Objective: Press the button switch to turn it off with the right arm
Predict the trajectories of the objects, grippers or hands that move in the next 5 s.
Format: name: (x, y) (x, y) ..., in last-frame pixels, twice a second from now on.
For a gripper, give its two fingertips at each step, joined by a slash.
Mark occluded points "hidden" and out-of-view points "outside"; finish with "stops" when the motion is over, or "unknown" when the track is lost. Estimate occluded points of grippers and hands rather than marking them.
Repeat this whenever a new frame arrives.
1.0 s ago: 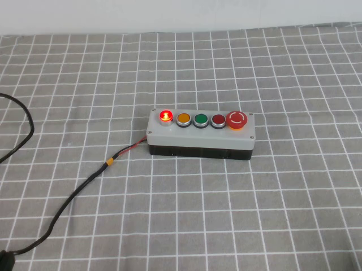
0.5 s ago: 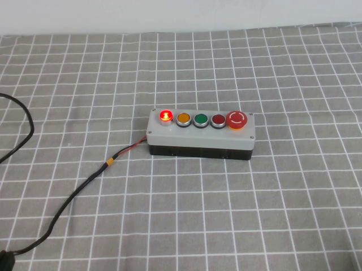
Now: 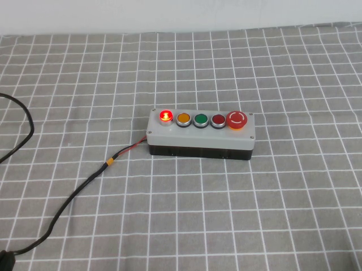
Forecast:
right gripper: outside outside outside outside outside (315, 55)/(316, 45) (236, 81)/(233, 72) (155, 109)/(150, 103) (149, 120)/(144, 113) stops

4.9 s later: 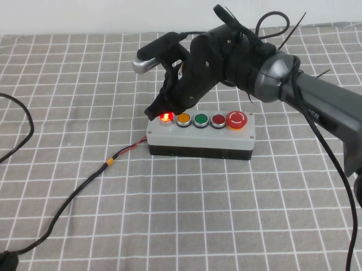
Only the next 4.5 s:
right gripper: (150, 119)/(145, 112) outside (306, 69)/(303, 59) outside outside outside outside outside outside outside

